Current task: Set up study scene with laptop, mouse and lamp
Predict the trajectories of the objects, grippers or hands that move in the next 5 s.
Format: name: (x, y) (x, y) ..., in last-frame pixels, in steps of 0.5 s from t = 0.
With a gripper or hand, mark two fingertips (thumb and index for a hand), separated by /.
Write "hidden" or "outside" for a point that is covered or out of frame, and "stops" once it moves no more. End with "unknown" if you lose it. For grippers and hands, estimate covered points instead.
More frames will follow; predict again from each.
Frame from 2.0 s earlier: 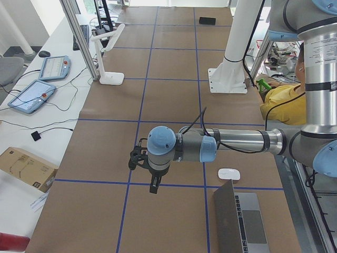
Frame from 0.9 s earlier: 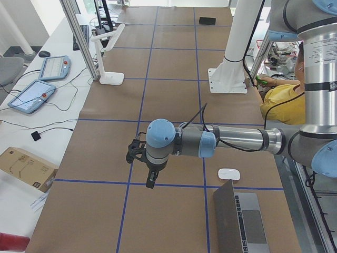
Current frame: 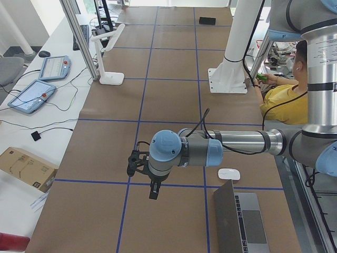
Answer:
grey laptop: (240, 222) (240, 222) (240, 222) (240, 222) (240, 222) (240, 222) (240, 222) (240, 222) (240, 222) (240, 222) (228, 220)
hand on the left: (258, 79)/(256, 76) (258, 80)/(256, 77) (260, 78)/(258, 75) (264, 75)/(261, 71) (267, 71)/(264, 68) (264, 73)/(262, 69) (262, 74)/(260, 71) stops
hand on the right: (263, 80)/(261, 75) (269, 79)/(267, 76) (271, 78)/(268, 75) (270, 78)/(267, 73) (269, 77)/(266, 71) (266, 80)/(263, 76) (264, 83)/(262, 80) (265, 83)/(263, 80) (265, 83)/(263, 80) (266, 84)/(264, 81) (267, 82)/(266, 78)
robot's left gripper: (153, 195)/(157, 174) (162, 206)/(164, 182) (169, 227)/(168, 200) (185, 236)/(178, 210) (212, 234)/(194, 214) (238, 210)/(214, 199) (252, 212)/(230, 208) (253, 223)/(233, 220) (248, 224)/(232, 222) (238, 221)/(234, 220) (233, 219)/(232, 219)

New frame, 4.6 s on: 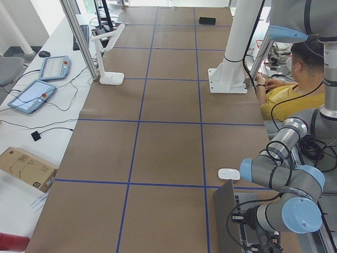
grey laptop: (240, 222) (226, 220) (211, 217) (192, 209) (163, 189) (137, 167) (131, 133) (131, 111) (136, 100) (140, 89) (146, 83)
hand on the left: (262, 76)/(259, 74) (265, 74)/(262, 72) (268, 73)/(265, 69) (272, 71)/(269, 68) (276, 71)/(274, 68) (281, 71)/(279, 67) outside outside outside (291, 73)/(290, 70) (292, 73)/(291, 70)
hand on the right: (266, 84)/(264, 81) (268, 81)/(266, 77) (269, 79)/(268, 73) (270, 78)/(269, 72) (268, 80)/(265, 77) (266, 83)/(262, 81) outside outside outside (267, 83)/(263, 84) (267, 82)/(261, 83)
robot's left gripper: (236, 220)/(235, 220) (231, 218)/(230, 218) (219, 215)/(218, 215) (192, 202)/(191, 202) (156, 175)/(155, 175) (128, 140)/(128, 140) (117, 106)/(116, 106) (120, 79)/(120, 79) (126, 65)/(126, 65) (137, 58)/(136, 58) (142, 56)/(141, 56)

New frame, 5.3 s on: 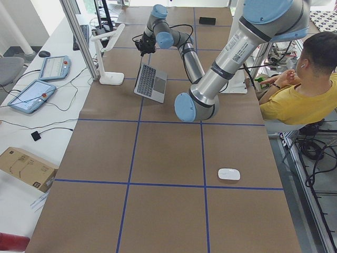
grey laptop: (150, 81) (148, 79) (147, 78) (146, 78) (144, 78) stops
hand on the left: (293, 73)/(291, 70) (289, 72)/(287, 69) (285, 72)/(282, 68) (277, 75)/(275, 71) (269, 77)/(267, 74) (262, 80)/(261, 77) (264, 82)/(262, 79) (266, 84)/(264, 81) (267, 85)/(266, 83) (270, 85)/(273, 83) (273, 84)/(277, 83)
robot's left gripper: (142, 56)/(142, 56) (141, 57)/(140, 56) (137, 57)/(137, 57) (135, 57)/(135, 57) (134, 58)/(133, 58) (138, 60)/(130, 57) (144, 57)/(132, 51) (153, 66)/(141, 57) (160, 94)/(154, 82) (170, 119)/(169, 107) (173, 145)/(176, 130)

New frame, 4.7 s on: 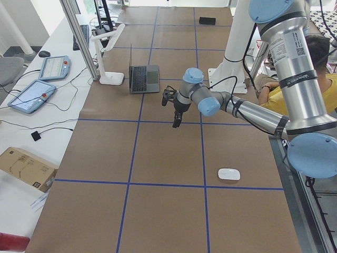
hand on the left: (272, 85)/(275, 83) (274, 84)/(278, 83) (275, 83)/(280, 82) (276, 82)/(280, 81) (274, 81)/(278, 80) (267, 82)/(269, 80) (263, 83)/(264, 80) stops
robot's left gripper: (174, 126)/(175, 113) (171, 164)/(176, 147) (173, 181)/(177, 163) (173, 184)/(177, 166) (172, 186)/(176, 168) stops
robot's right gripper: (169, 2)/outside (172, 2)/outside (179, 4)/(178, 1) (184, 6)/(183, 3) (187, 10)/(187, 5) (190, 10)/(193, 5) (194, 10)/(194, 5) (195, 10)/(194, 6) (189, 9)/(194, 5) (189, 5)/(197, 3) (189, 4)/(197, 3)

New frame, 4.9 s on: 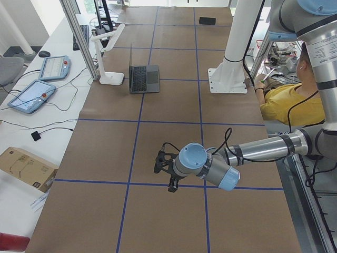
hand on the right: outside outside outside (296, 67)/(296, 63) (296, 67)/(296, 62) (296, 67)/(296, 62) (296, 67)/(296, 62) (289, 71)/(288, 66) (279, 75)/(278, 71) (269, 79)/(268, 76) (266, 81)/(265, 78)
robot's right gripper: (189, 4)/(197, 3) (191, 5)/(199, 5) (193, 4)/(201, 3) (193, 6)/(200, 4) (198, 8)/(204, 6) (197, 11)/(202, 8) (195, 14)/(201, 10) (197, 17)/(202, 13) (198, 18)/(203, 15) (200, 19)/(205, 15) (201, 19)/(206, 16)

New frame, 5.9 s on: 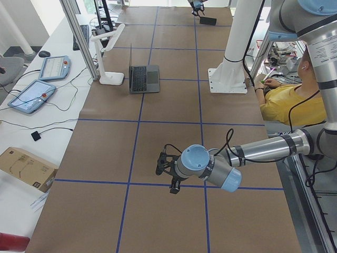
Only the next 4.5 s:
black mouse pad: (208, 21) (208, 21) (204, 21) (195, 23) (183, 25) (171, 28) (164, 34) (159, 41) (156, 41) (153, 41)
robot's right gripper: (202, 19)/(205, 16) (202, 19)/(203, 18) (200, 17)/(200, 17) (191, 17)/(191, 17) (175, 17)/(175, 17) (165, 22)/(165, 22) (159, 29)/(159, 29) (154, 39)/(154, 39) (151, 40)/(151, 40) (149, 36)/(149, 36)

